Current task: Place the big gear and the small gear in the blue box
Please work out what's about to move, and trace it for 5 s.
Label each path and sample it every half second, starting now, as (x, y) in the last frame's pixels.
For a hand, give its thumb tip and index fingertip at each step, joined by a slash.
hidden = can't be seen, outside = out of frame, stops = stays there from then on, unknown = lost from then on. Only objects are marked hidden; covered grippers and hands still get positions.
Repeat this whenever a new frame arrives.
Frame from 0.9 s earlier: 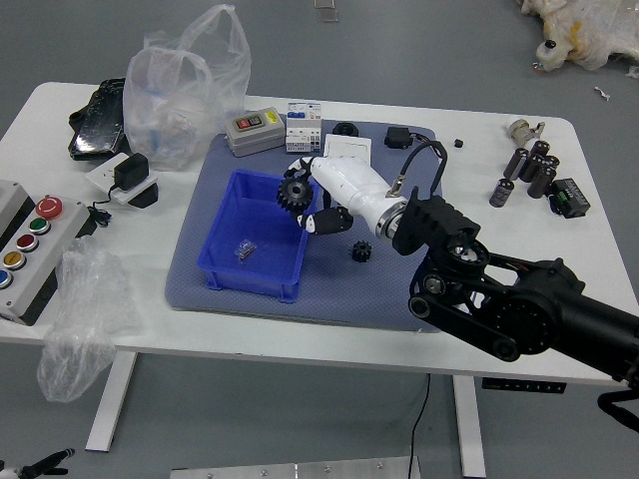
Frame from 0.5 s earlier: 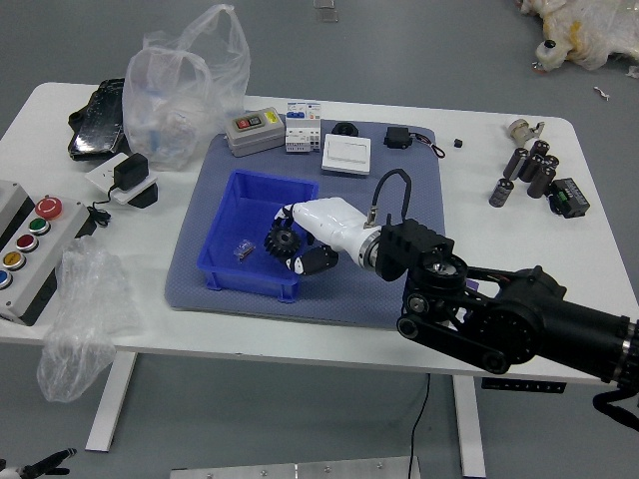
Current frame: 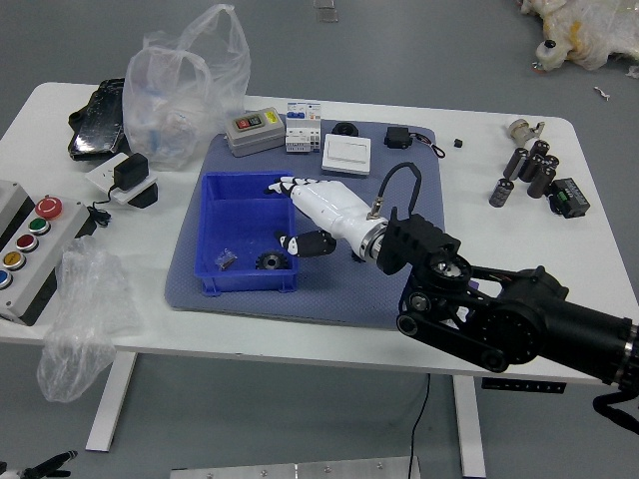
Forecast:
small black gear: (361, 251) (361, 251) (361, 251) (359, 251) (331, 210) (271, 209) (264, 225) (267, 239) (265, 263) (257, 265) (257, 265)
right robot hand: (277, 235)/(267, 191) (343, 252)/(344, 208) (353, 274)/(356, 229) (362, 266)/(355, 239) (336, 221)/(329, 198) (275, 220)/(268, 196) (268, 237)/(261, 212) (272, 251)/(264, 226) (270, 259)/(256, 221) (277, 236)/(264, 191) (359, 143)/(370, 96)

